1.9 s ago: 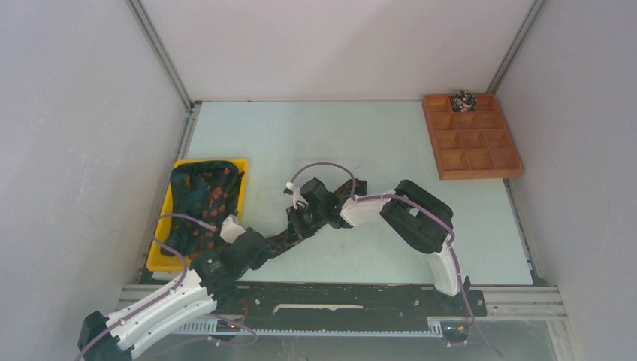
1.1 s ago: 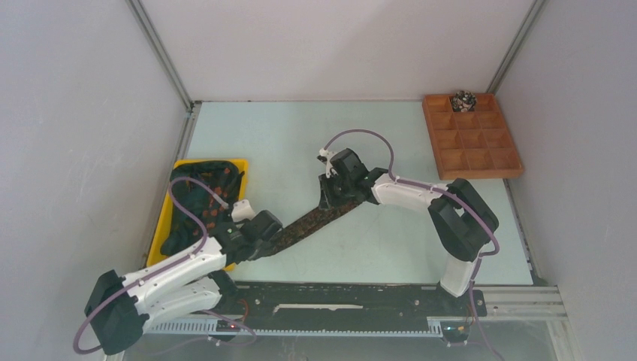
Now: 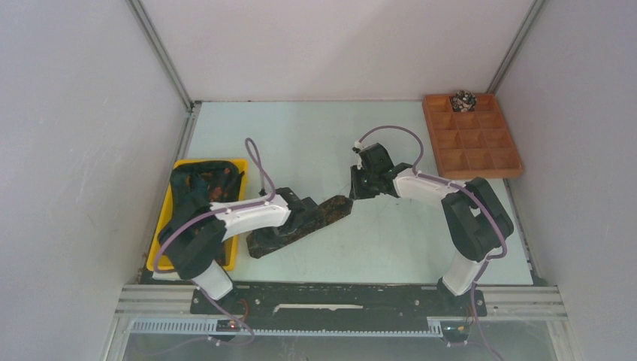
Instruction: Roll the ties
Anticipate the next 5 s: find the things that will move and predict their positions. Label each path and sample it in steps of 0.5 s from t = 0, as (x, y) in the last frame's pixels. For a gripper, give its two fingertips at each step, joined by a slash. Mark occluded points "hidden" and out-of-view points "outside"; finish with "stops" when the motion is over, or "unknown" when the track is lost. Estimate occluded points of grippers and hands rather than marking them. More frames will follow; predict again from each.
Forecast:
robot's left gripper: (252, 246)/(258, 246) (260, 246)/(267, 247) (262, 243)/(280, 247) (256, 236)/(282, 234) (243, 249)/(265, 239) (241, 253)/(257, 241) (244, 255)/(260, 241) (251, 252)/(268, 239) (265, 243)/(275, 237) (268, 238)/(275, 236) (280, 235)/(286, 236)
robot's right gripper: (351, 197)/(354, 197) (353, 197)/(356, 196) (353, 196)/(356, 196) (349, 198)/(352, 197) (295, 227)/(302, 224) (267, 239)/(273, 238) (273, 234)/(279, 233) (278, 235)/(283, 234) (292, 223)/(297, 223) (317, 204)/(322, 204) (349, 198)/(354, 199)

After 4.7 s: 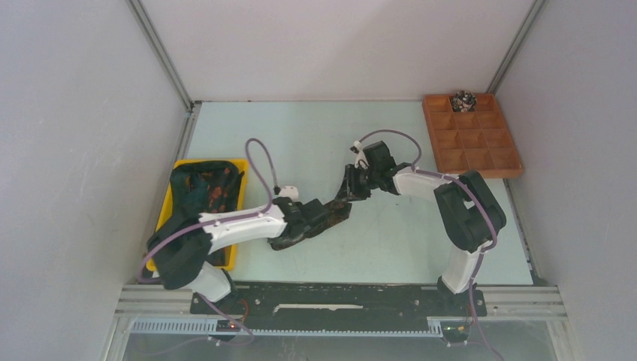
robot's left gripper: (274, 236)/(281, 236) (282, 234)/(288, 236) (290, 227)/(304, 231) (290, 227)/(303, 231) (288, 220)/(312, 226) (255, 235)/(282, 235) (246, 243)/(270, 237) (253, 242)/(275, 235) (268, 240)/(289, 231) (279, 237)/(298, 229) (285, 237)/(301, 230)
robot's right gripper: (336, 199)/(340, 200) (351, 194)/(356, 196) (351, 193)/(355, 195) (350, 193)/(354, 194) (342, 195)/(346, 195) (313, 217)/(320, 216) (295, 232)/(303, 230) (298, 236)/(303, 236) (301, 232)/(306, 232) (303, 231)/(307, 231) (310, 214)/(315, 215)

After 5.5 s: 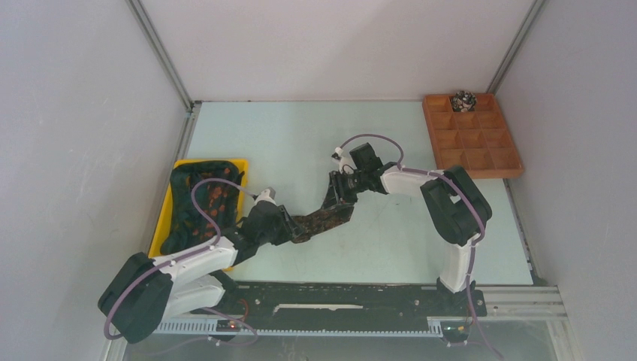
brown patterned tie: (320, 221) (315, 223) (304, 227) (300, 230) stops
robot's left gripper: (295, 232)/(301, 230) (286, 230)/(294, 229) (275, 229)/(282, 230) (271, 230)/(277, 233) (279, 230)/(291, 237) (282, 225)/(305, 234) (267, 229)/(294, 229) (265, 238)/(288, 233) (270, 239)/(291, 233) (280, 237)/(294, 233) (281, 234)/(290, 232)
robot's right gripper: (322, 209)/(326, 210) (328, 209)/(333, 209) (339, 204)/(343, 204) (346, 201)/(351, 201) (348, 199)/(353, 200) (348, 199)/(353, 200) (338, 202)/(343, 202) (329, 208)/(334, 208) (328, 215)/(332, 215) (326, 215)/(331, 215) (320, 215)/(325, 215)

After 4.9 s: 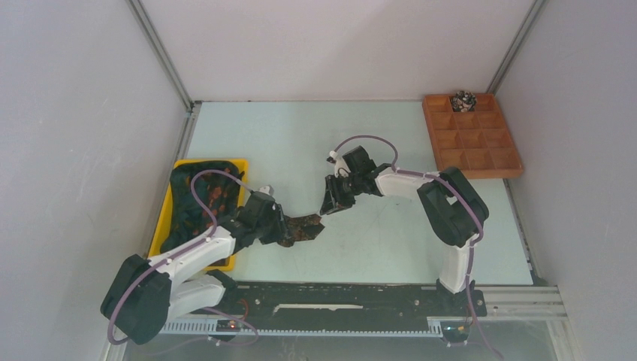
brown patterned tie: (298, 229) (291, 227) (286, 223) (285, 222) (286, 222) (286, 222) hidden (287, 218) stops
robot's left gripper: (283, 236)/(291, 234) (275, 230)/(284, 229) (270, 221)/(278, 223) (272, 221)/(281, 224) (276, 217)/(293, 223) (276, 217)/(297, 225) (284, 220)/(291, 221) (278, 240)/(279, 240) (279, 238)/(279, 238) (280, 233)/(280, 233) (279, 231)/(279, 231)
robot's right gripper: (321, 213)/(325, 213) (325, 211)/(329, 211) (334, 209)/(339, 209) (341, 205)/(345, 206) (341, 205)/(345, 205) (341, 204)/(345, 205) (334, 204)/(337, 204) (298, 176)/(301, 177) (285, 193)/(287, 194) (285, 206)/(286, 206) (287, 201)/(291, 202)

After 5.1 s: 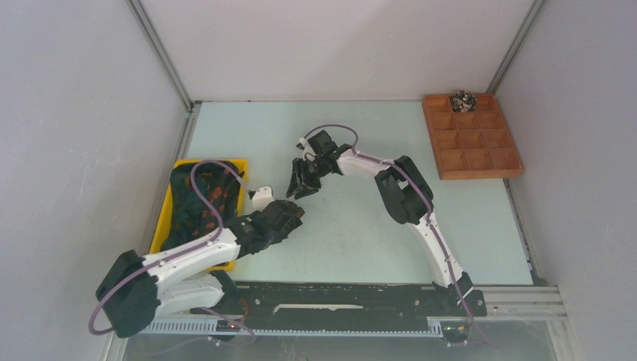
brown patterned tie: (287, 218) (286, 217) (286, 216) (285, 217) (284, 217) (284, 217) (284, 217) (286, 214) (296, 195) (340, 152) (402, 119)
robot's left gripper: (278, 231)/(278, 231) (266, 220)/(268, 220) (267, 214)/(268, 214) (270, 217)/(271, 216) (272, 219)/(272, 219) (272, 219)/(272, 219) (273, 219)/(273, 219) (268, 214)/(268, 214) (251, 213)/(261, 212) (238, 211)/(268, 209) (236, 211)/(266, 209)
robot's right gripper: (288, 196)/(295, 197) (307, 196)/(324, 201) (293, 217)/(309, 220) (284, 214)/(300, 220) (284, 216)/(296, 222) (286, 218)/(293, 222) (289, 219)/(292, 221) (292, 217)/(294, 218) (300, 201)/(302, 202) (344, 156)/(346, 158) (413, 119)/(414, 121)

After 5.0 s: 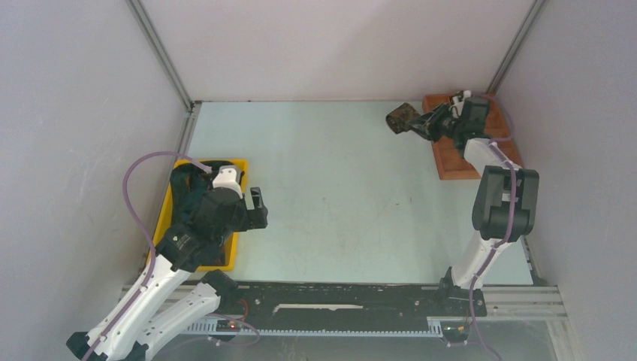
brown patterned tie: (403, 119) (415, 119) (426, 119) (438, 119) stops
robot's right gripper: (406, 123)/(407, 125) (445, 108)/(446, 110) (452, 110)/(454, 112) (447, 112)/(449, 113) (442, 126)/(447, 126) (435, 125)/(451, 126) (439, 112)/(453, 115) (441, 108)/(456, 112) (443, 116)/(447, 117) (443, 121)/(446, 121) (437, 118)/(453, 121)

